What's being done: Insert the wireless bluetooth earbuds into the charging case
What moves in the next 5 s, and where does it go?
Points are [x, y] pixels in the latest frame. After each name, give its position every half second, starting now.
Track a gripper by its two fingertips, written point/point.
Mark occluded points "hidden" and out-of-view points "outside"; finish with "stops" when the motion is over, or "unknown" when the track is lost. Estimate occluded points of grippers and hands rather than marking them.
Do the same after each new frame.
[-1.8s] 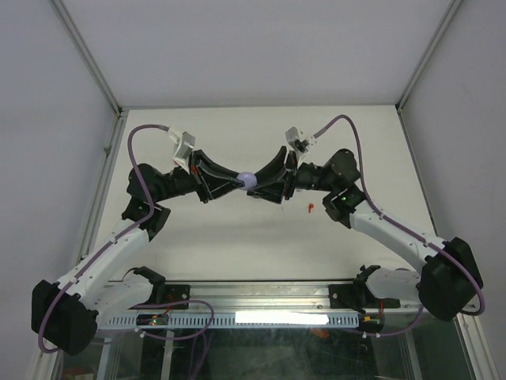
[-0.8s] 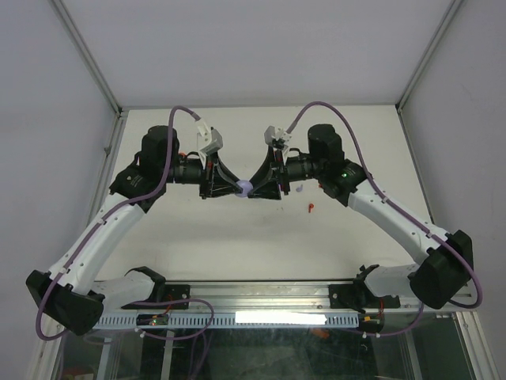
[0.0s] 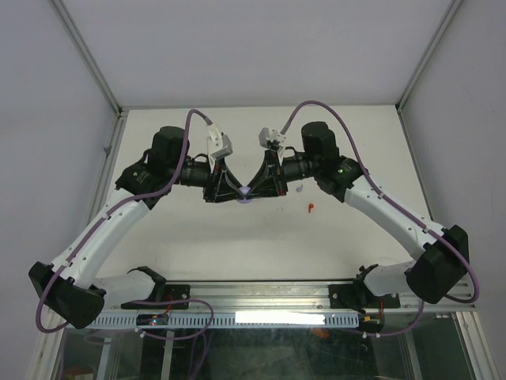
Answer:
purple charging case: [245, 195] [246, 191] [244, 189] [243, 188] [242, 189] [243, 192] [241, 196] [240, 198] [239, 195] [235, 191] [232, 189]
robot's left gripper: [244, 190]/[245, 197] [236, 186]/[242, 200] [243, 183]/[246, 195] [244, 185]/[246, 196] [245, 189]/[245, 196] [245, 194]/[245, 199] [243, 197]/[244, 203] [242, 201]/[242, 207] [240, 201]/[241, 207] [234, 188]/[236, 192] [233, 194]/[236, 197]
robot's right gripper: [246, 193]/[246, 192] [250, 190]/[250, 187] [246, 188]/[246, 184] [245, 187]/[245, 183] [244, 189]/[244, 186] [243, 196]/[243, 186] [243, 197]/[243, 187] [243, 196]/[243, 186] [242, 186]/[243, 178] [260, 173]/[272, 160] [284, 172]/[302, 166]

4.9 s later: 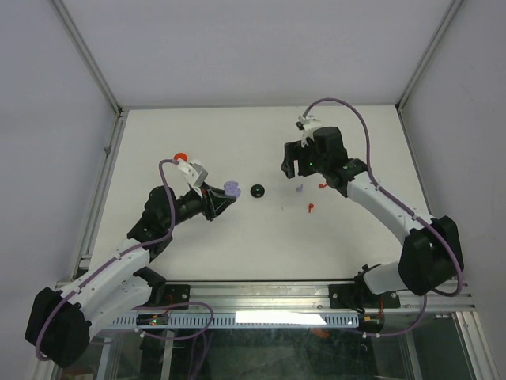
robot's left gripper: [232, 194]/[235, 197] [234, 194]/[237, 196] [235, 195]/[238, 198] [236, 196]/[239, 198] [236, 196]/[239, 198] [236, 195]/[239, 198] [236, 195]/[239, 197] [235, 193]/[238, 195] [234, 187]/[237, 191] [234, 183]/[236, 188] [234, 182]/[236, 188]
robot's right gripper: [282, 167]/[300, 161] [285, 186]/[301, 180] [290, 191]/[301, 186] [291, 193]/[299, 189] [279, 191]/[289, 187] [285, 187]/[293, 184] [286, 189]/[291, 187] [285, 187]/[288, 186] [265, 163]/[267, 162] [246, 170]/[248, 168] [231, 179]/[232, 177]

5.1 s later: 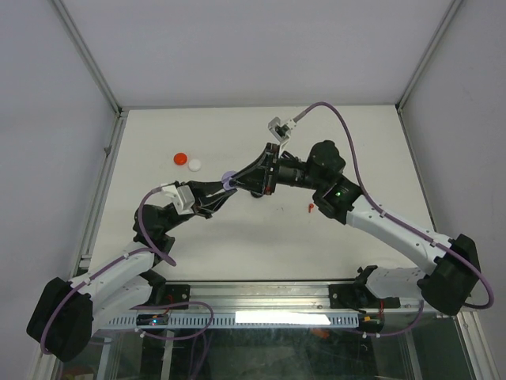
purple charging case: [230, 180] [229, 180] [229, 180] [229, 180] [231, 181] [234, 184] [236, 189] hidden [236, 189] stops
robot's left gripper: [233, 182]/[236, 187] [234, 182]/[236, 188] [234, 182]/[236, 187] [233, 183]/[236, 188] [233, 183]/[236, 188] [239, 188]/[241, 194] [243, 197]/[245, 202] [243, 196]/[244, 202] [239, 192]/[241, 197] stops
robot's right gripper: [230, 180]/[231, 178] [228, 181]/[229, 179] [227, 180]/[228, 179] [229, 180]/[231, 179] [231, 178]/[234, 175] [231, 187]/[234, 182] [225, 200]/[228, 192] [228, 197]/[231, 186] [234, 195]/[240, 182] [236, 201]/[241, 188] [233, 206]/[237, 194]

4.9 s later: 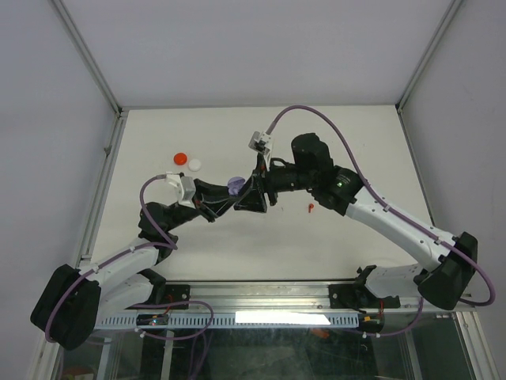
purple earbud: hidden hidden hidden [310, 169] [310, 169] [310, 169] [309, 170] [303, 178] [284, 175] [264, 171] [250, 179]
robot's right gripper: [234, 207]/[238, 194] [228, 201]/[233, 190] [240, 185]/[249, 174] [283, 161]/[297, 157] [312, 164]/[321, 164] [309, 163]/[316, 163] [308, 168]/[313, 168] [304, 174]/[307, 174] [285, 167]/[287, 166] [261, 165]/[263, 164] [248, 176]/[249, 174]

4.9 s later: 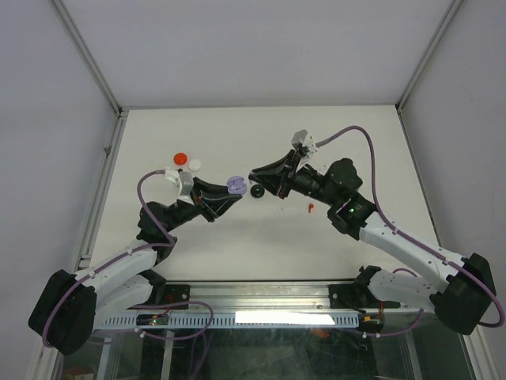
purple charging case: [236, 186] [237, 187] [237, 187] [238, 188] [238, 188] [238, 188] [238, 190] [239, 192] [241, 193] [243, 194] [240, 200]
purple earbud: [251, 178] [244, 183] [241, 185] [240, 187] [240, 188] [241, 189] [241, 191] [242, 193] hidden hidden hidden
robot's left gripper: [239, 189]/[241, 194] [241, 191]/[242, 195] [241, 190]/[242, 195] [241, 191]/[242, 195] [241, 192]/[242, 196] [241, 191]/[242, 195] [240, 191]/[241, 196] [241, 194]/[242, 199] [243, 197]/[244, 202] [244, 196]/[245, 200] [242, 202]/[244, 203]
robot's right gripper: [249, 174]/[251, 172] [241, 179]/[242, 177] [240, 182]/[240, 179] [239, 183]/[239, 180] [240, 181]/[241, 179] [239, 184]/[240, 181] [242, 188]/[244, 184] [241, 188]/[250, 169] [235, 201]/[239, 186] [243, 202]/[244, 185] [261, 189]/[277, 176]

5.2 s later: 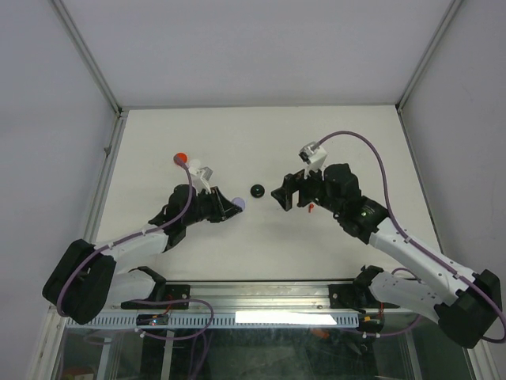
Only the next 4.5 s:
white charging case: [195, 165] [195, 165] [195, 165] hidden [195, 165] [195, 165] [198, 167] [209, 175] [220, 178] [231, 181]
robot's left gripper: [238, 209]/[241, 208] [238, 212]/[241, 210] [243, 201]/[254, 196] [213, 188]/[231, 183] [180, 165]/[199, 159] [183, 164]/[200, 160] [190, 166]/[203, 164] [205, 172]/[217, 175] [218, 166]/[227, 177] [231, 170]/[235, 186]
robot's right gripper: [272, 192]/[291, 181] [278, 194]/[298, 183] [278, 194]/[298, 183] [278, 195]/[298, 183] [278, 195]/[298, 183] [277, 196]/[297, 184] [277, 197]/[297, 185] [274, 197]/[294, 186] [270, 187]/[288, 177] [252, 184]/[267, 174]

